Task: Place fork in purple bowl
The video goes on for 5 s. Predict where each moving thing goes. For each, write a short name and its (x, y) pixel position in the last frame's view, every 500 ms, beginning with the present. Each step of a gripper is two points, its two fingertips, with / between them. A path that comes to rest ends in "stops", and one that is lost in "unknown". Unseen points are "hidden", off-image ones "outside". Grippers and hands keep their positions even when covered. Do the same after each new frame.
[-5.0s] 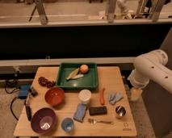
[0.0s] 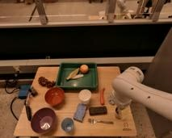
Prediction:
robot's right gripper: (122, 119)/(109, 99) (121, 120)/(106, 100) (119, 121)/(104, 102) (118, 122)/(102, 104) (115, 125)/(100, 107) (114, 126)/(99, 108) (113, 126)/(99, 108) (112, 126)/(98, 109) (110, 127)/(98, 110) (110, 129)/(98, 111) (111, 131)/(99, 113)

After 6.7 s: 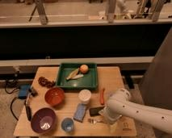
metal fork: (101, 122) (101, 122) (101, 122) (101, 122) (101, 122) (101, 122) (102, 125) (102, 124) (102, 124) (102, 121) (102, 117)
robot's right gripper: (110, 133)/(98, 114) (111, 133)/(99, 113) (110, 135)/(98, 115) (109, 135)/(97, 116) (108, 134)/(96, 116) (104, 130)/(98, 120) (102, 125)/(101, 124) (102, 126)/(101, 124) (102, 124)/(101, 122) (102, 121)/(102, 120) (102, 118)/(101, 116)

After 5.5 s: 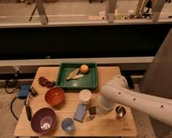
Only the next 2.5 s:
metal fork: (98, 115) (94, 113) (88, 112) (81, 113) (75, 113) (70, 113)
robot's right gripper: (98, 116)/(98, 114) (95, 114)/(94, 113) (90, 112)/(89, 111) (83, 112)/(82, 110) (77, 112)/(76, 110) (72, 112)/(72, 111)

